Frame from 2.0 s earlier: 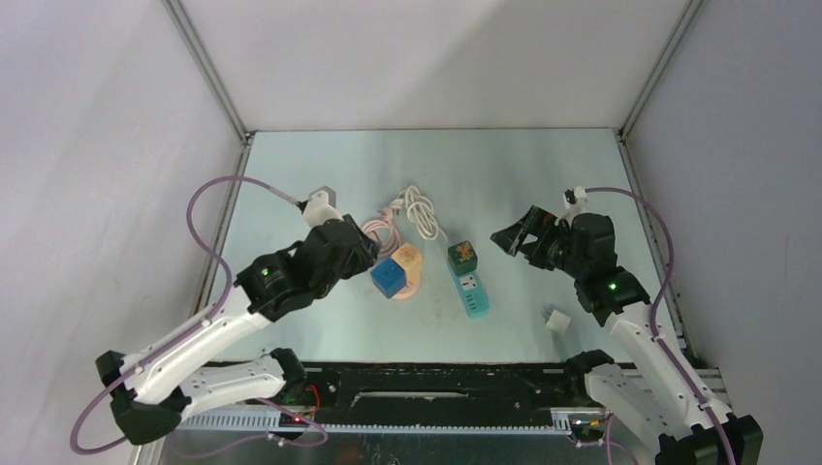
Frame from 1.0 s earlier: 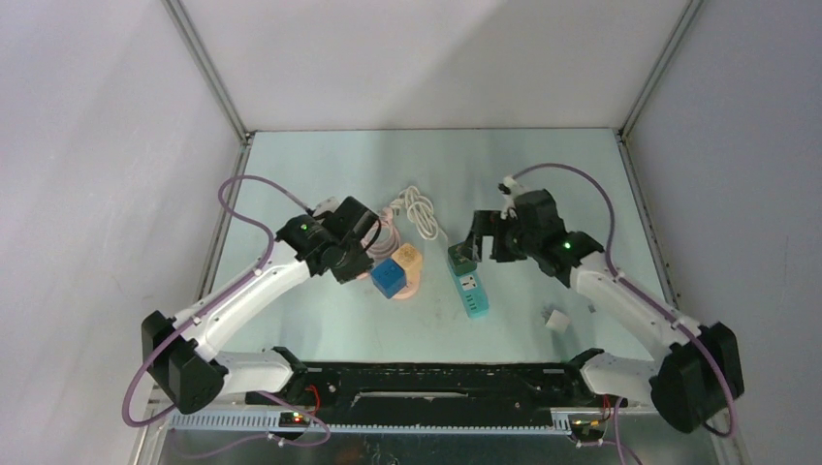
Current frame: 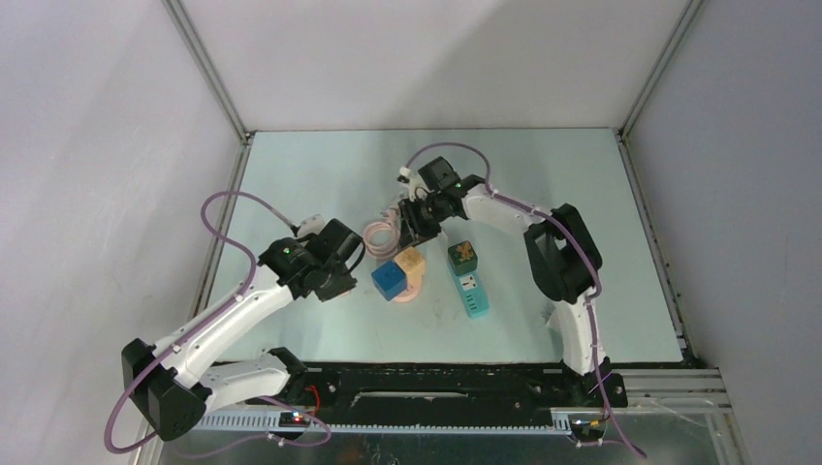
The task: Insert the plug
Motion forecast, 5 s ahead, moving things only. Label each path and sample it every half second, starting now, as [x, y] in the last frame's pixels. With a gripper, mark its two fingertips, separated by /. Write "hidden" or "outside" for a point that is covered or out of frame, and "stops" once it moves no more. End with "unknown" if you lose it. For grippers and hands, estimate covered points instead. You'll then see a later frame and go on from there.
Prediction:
small pink plug: [345, 293] [361, 291] [378, 293] [395, 298] [401, 301] stops
blue cube socket: [389, 280] [396, 297] [401, 307] stops
orange cube socket: [410, 262] [420, 283] [427, 295] stops
round pink power strip: [402, 283] [411, 300] [417, 311] stops
coiled pink cable: [381, 235] [399, 250] [410, 260] stops
robot's left gripper: [339, 289]/[347, 285] [349, 289]/[357, 285] [378, 289]/[386, 284] [394, 302]/[402, 297] [398, 298]/[406, 293] [392, 304]/[400, 300] stops
robot's right gripper: [400, 248]/[407, 247] [421, 277]/[428, 276] [431, 258]/[439, 257] [457, 257]/[465, 256] [468, 258]/[477, 257] [469, 261]/[477, 260] [469, 260]/[477, 259] [470, 262]/[479, 261] [472, 261]/[481, 261] [475, 259]/[484, 259] [478, 265]/[486, 264]

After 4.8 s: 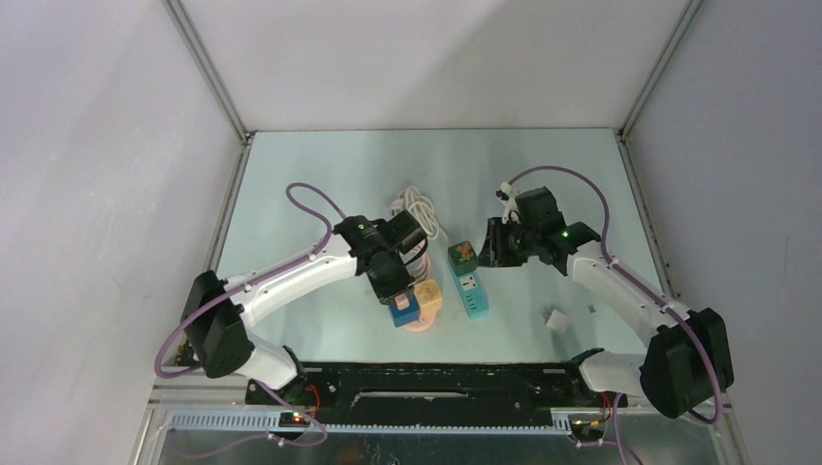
white plug adapter: [557, 321] [557, 321] [557, 321] [557, 321] [557, 321] [556, 320] [543, 308] [510, 275] [480, 269] [462, 263] [457, 260]
robot's left gripper: [398, 306]/[406, 302] [397, 307]/[405, 303] [374, 302]/[411, 292] [364, 263]/[403, 254] [348, 250]/[386, 242] [348, 254]/[388, 249] [346, 254]/[385, 251] [370, 256]/[393, 258] [414, 254]/[435, 258] [446, 264]/[461, 269] [452, 261]/[465, 264]
robot's right gripper: [477, 262]/[486, 262] [476, 267]/[485, 267] [470, 265]/[494, 262] [487, 262]/[520, 262] [537, 281]/[570, 301] [552, 313]/[568, 327] [539, 301]/[553, 311] [499, 259]/[516, 261] [471, 261]/[487, 261] [459, 258]/[474, 257] [458, 251]/[472, 252]

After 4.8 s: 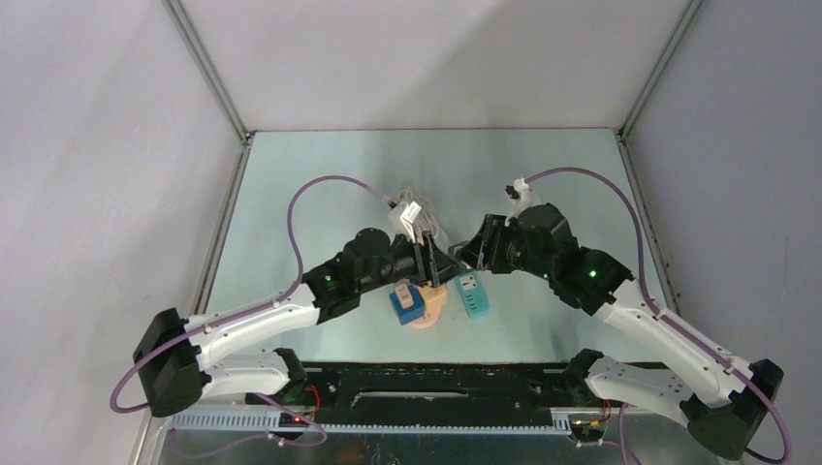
white plug adapter: [459, 261] [455, 257] [454, 256] [445, 251] [439, 283] [438, 303] [435, 304] [436, 292] [466, 262] [486, 267] [471, 289]
robot's left gripper: [451, 262]/[465, 266] [457, 257]/[465, 259] [458, 255]/[464, 256] [437, 251]/[444, 254] [429, 289]/[432, 298] [432, 303]/[433, 314] [430, 302]/[432, 313] [422, 280]/[435, 319] [360, 249]/[395, 257] [343, 299]/[366, 295] [381, 324]/[398, 323]
robot's right gripper: [459, 253]/[473, 253] [456, 248]/[470, 248] [451, 246]/[473, 247] [467, 263]/[493, 241] [459, 320]/[460, 278] [447, 324]/[441, 292] [437, 315]/[433, 298] [434, 300]/[434, 291] [470, 258]/[477, 252] [490, 268]/[498, 266] [470, 294]/[477, 291]

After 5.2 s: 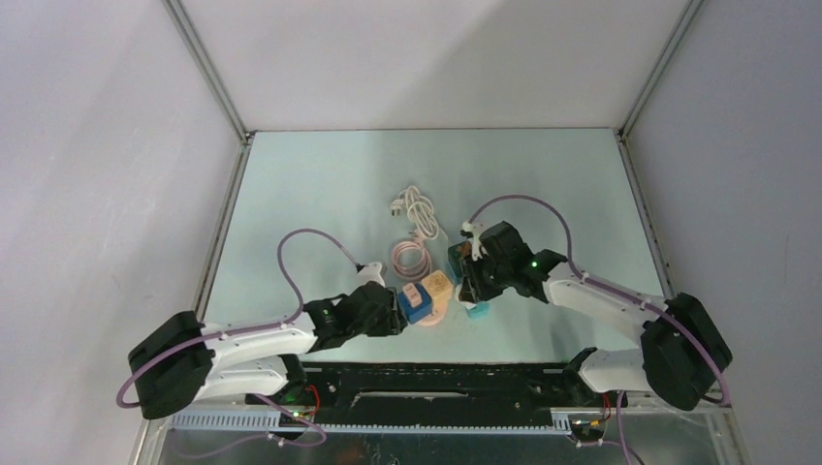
white plug adapter: [464, 297] [457, 283] [464, 283] [458, 294] [451, 294] [450, 292] [450, 291] [449, 289] [448, 287] [445, 283] [442, 279]
small pink plug: [412, 295] [413, 292] [412, 293] [412, 293] [412, 293] [412, 293] [412, 293] [411, 291] [409, 289] [407, 284] [404, 278]
blue cube socket: [415, 302] [415, 300] [414, 299] [414, 299] [414, 299] [414, 299] [414, 299] [412, 298] [411, 296] [408, 293] [405, 287]
orange cube socket: [437, 285] [430, 277] [429, 276] [429, 276] [429, 276] [429, 276] [429, 276] [428, 275] [427, 273] [426, 270] [424, 266]
round pink power strip: [428, 304] [424, 300] [424, 299] [424, 299] [424, 299] [424, 299] [424, 299] [423, 298] [421, 296] [419, 292] [416, 287]
coiled pink cable: [411, 257] [393, 256] [390, 256] [390, 256] [390, 256] [390, 256] [389, 256] [388, 255] [386, 255] stops
robot's left gripper: [390, 322]/[406, 322] [395, 322]/[415, 323] [368, 302]/[391, 306] [379, 267]/[404, 271] [401, 273]/[419, 276] [408, 272]/[424, 275] [408, 268]/[422, 272] [412, 268]/[422, 271] [416, 267]/[423, 269] [418, 265]/[424, 267] [417, 257]/[423, 259]
robot's right gripper: [462, 296]/[469, 293] [451, 280]/[458, 277] [467, 289]/[473, 284] [457, 296]/[462, 290] [449, 296]/[454, 290] [448, 294]/[454, 288] [448, 292]/[453, 286] [448, 291]/[452, 284] [446, 289]/[451, 282] [445, 288]/[449, 280] [440, 282]/[445, 275]

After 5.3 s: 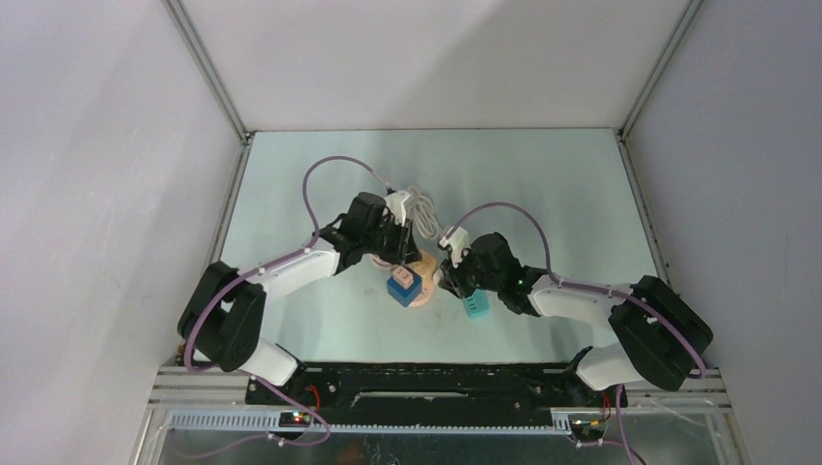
robot's left gripper: [416, 257]/[421, 259] [416, 253]/[420, 255] [413, 251]/[418, 252] [409, 247]/[417, 250] [397, 239]/[426, 244] [323, 199]/[355, 193] [274, 231]/[310, 217] [270, 238]/[305, 225] [285, 228]/[322, 225] [269, 238]/[306, 232] [259, 234]/[294, 223]
robot's right gripper: [439, 281]/[444, 275] [436, 280]/[441, 273] [431, 274]/[437, 267] [428, 271]/[434, 265] [417, 257]/[444, 231] [494, 212]/[532, 203] [544, 242]/[581, 246] [552, 230]/[590, 235] stops

